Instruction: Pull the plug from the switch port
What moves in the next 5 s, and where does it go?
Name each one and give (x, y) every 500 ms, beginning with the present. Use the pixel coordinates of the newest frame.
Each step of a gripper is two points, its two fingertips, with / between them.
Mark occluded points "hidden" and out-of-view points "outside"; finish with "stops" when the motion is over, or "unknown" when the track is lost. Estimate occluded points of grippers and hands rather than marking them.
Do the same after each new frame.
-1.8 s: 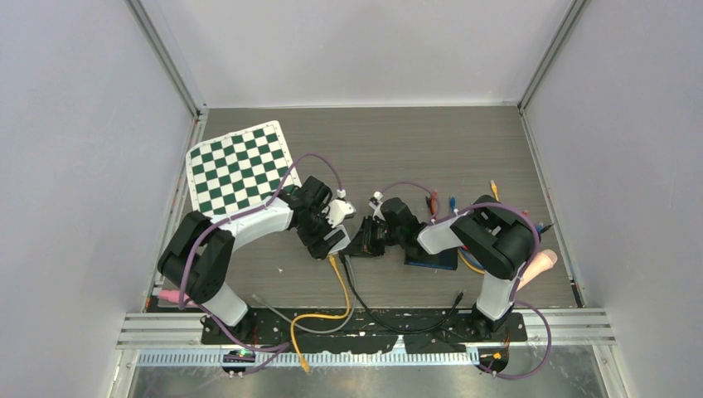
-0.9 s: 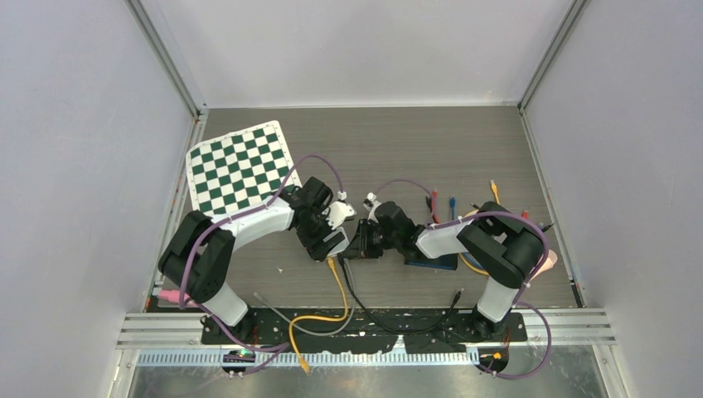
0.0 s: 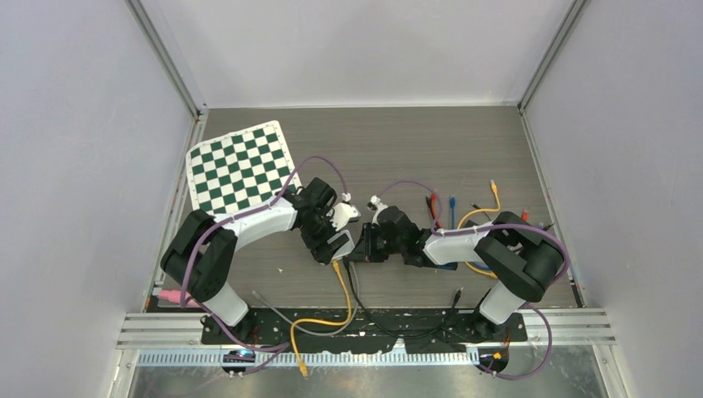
gray network cable: (330, 334) (330, 334) (333, 330) (398, 282) (453, 234) (417, 231) (408, 235) (449, 254) (431, 248) (423, 243) (408, 234)
robot's right gripper: (350, 259)/(352, 259) (350, 261)/(352, 260) (374, 260)/(376, 260) (404, 200)/(407, 200) (442, 166)/(445, 164) (382, 179)/(384, 177) (385, 170)/(386, 169) (463, 217)/(464, 213) (391, 207)/(391, 205) (362, 186)/(363, 185) (355, 171)/(367, 168)

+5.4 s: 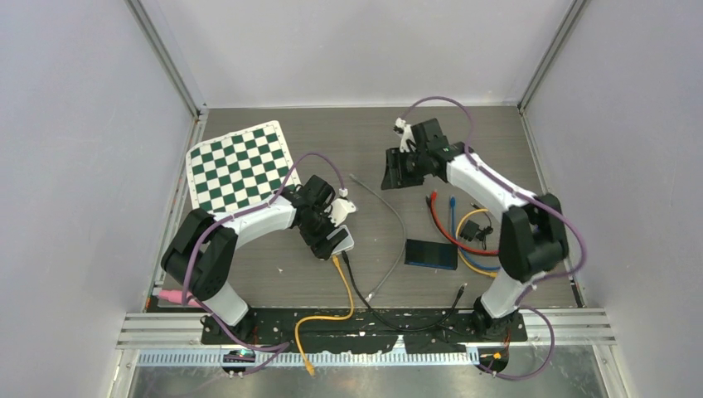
robot's right gripper: (381, 188)/(394, 187) (378, 242)/(386, 244) (351, 249)/(357, 253) (341, 251)/(344, 254) (339, 250)/(344, 254) (341, 252)/(343, 253) (338, 251)/(343, 255) (340, 253)/(342, 254) (336, 250)/(344, 253) (341, 252)/(346, 255) (340, 254)/(342, 256)

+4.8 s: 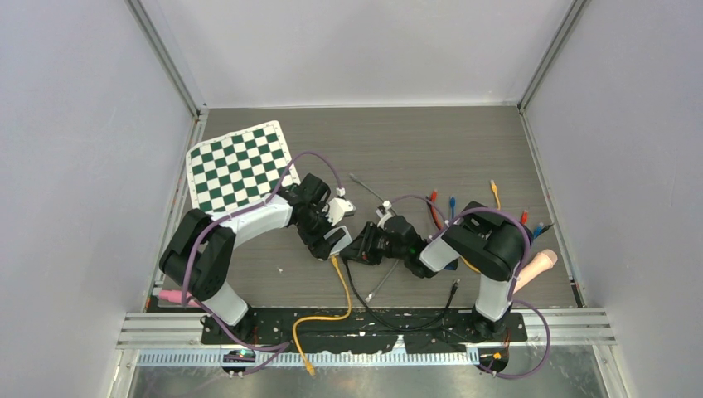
black network cable: (393, 327) (393, 327) (393, 329) (393, 337) (396, 323) (388, 294) (372, 262) (363, 250) (365, 255) stops
robot's right gripper: (340, 252)/(344, 255) (340, 255)/(342, 256) (340, 258)/(342, 259) (338, 268)/(340, 269) (362, 245)/(363, 245) (387, 203)/(389, 204) (384, 180)/(386, 182) (371, 167)/(379, 175) (374, 186)/(384, 194) (370, 233)/(379, 238) (358, 253)/(368, 257)

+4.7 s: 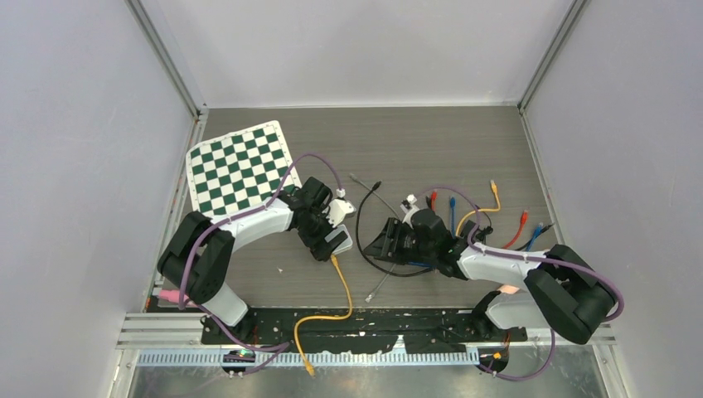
robot's right gripper: (364, 251)/(374, 255) (352, 254)/(362, 258) (344, 261)/(352, 264) (336, 256)/(344, 260) (331, 258)/(335, 259) stops

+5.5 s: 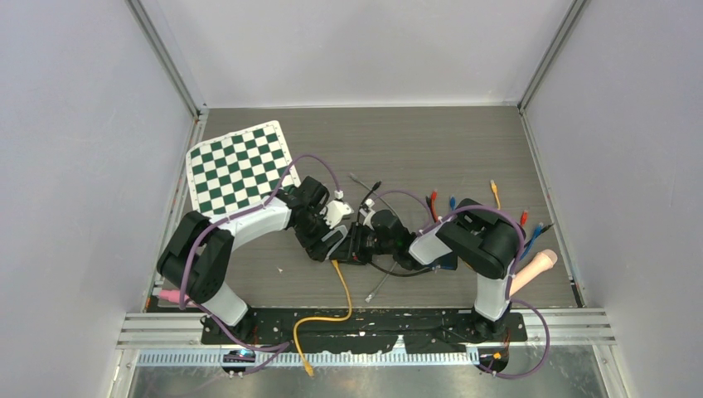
yellow network cable: (327, 319) (330, 320) (326, 320) (328, 324) (333, 332) (354, 322) (394, 301) (419, 291) (403, 267) (400, 243) (406, 241)
robot's left gripper: (313, 242)/(324, 259) (315, 243)/(325, 260) (316, 244)/(326, 260) (314, 242)/(325, 259) (315, 242)/(326, 259) (313, 241)/(327, 261) (305, 227)/(324, 251) (292, 217)/(317, 240) (294, 219)/(319, 240) stops
robot's right gripper: (330, 257)/(335, 260) (331, 256)/(338, 260) (334, 259)/(336, 261) (333, 261)/(336, 262) (345, 273)/(346, 274) (366, 253)/(368, 253) (411, 214)/(413, 213) (439, 211)/(441, 209) (374, 206)/(376, 205) (361, 180)/(373, 178) (394, 209)/(409, 207)

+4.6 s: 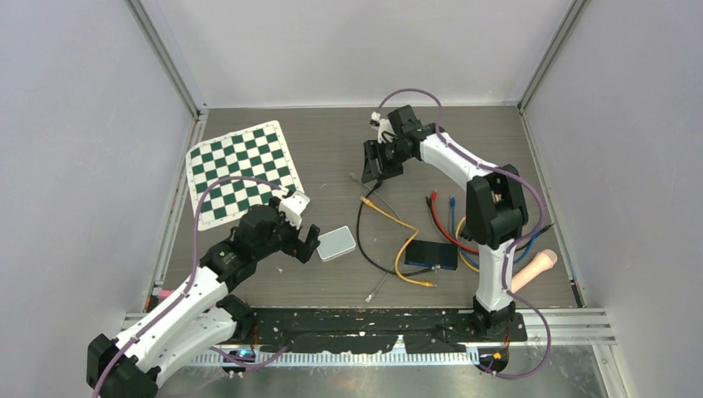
black network cable: (365, 256) (365, 256) (362, 253) (363, 241) stops
yellow network cable: (409, 240) (405, 241) (398, 239) (391, 232) (386, 229) (382, 228) (377, 230) (371, 237) stops
robot's left gripper: (293, 221)/(319, 240) (293, 223)/(319, 241) (294, 224)/(321, 241) (295, 226)/(322, 241) (295, 229)/(323, 243) (296, 230)/(324, 242) (295, 230)/(323, 242) (295, 231)/(323, 243) (291, 234)/(321, 237) (292, 250)/(320, 246) (303, 252)/(327, 249)
robot's right gripper: (363, 182)/(377, 180) (400, 219)/(415, 219) (394, 239)/(406, 243) (386, 222)/(387, 222) (389, 228)/(397, 236) (386, 247)/(400, 250) (375, 260)/(390, 259) (374, 259)/(388, 263) (373, 228)/(389, 227) (343, 237)/(356, 236) (339, 246)/(347, 245)

